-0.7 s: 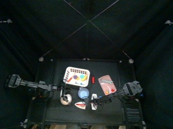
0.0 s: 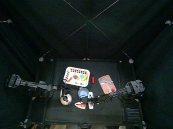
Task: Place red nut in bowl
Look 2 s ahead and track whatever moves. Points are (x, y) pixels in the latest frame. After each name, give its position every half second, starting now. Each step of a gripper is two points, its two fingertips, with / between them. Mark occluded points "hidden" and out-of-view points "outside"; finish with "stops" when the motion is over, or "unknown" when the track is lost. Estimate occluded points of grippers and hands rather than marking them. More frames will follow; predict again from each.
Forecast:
right gripper: (86, 99)/(86, 102) (85, 96)/(84, 99) (84, 94)/(84, 96) (84, 93)/(83, 96) (84, 91)/(83, 98)

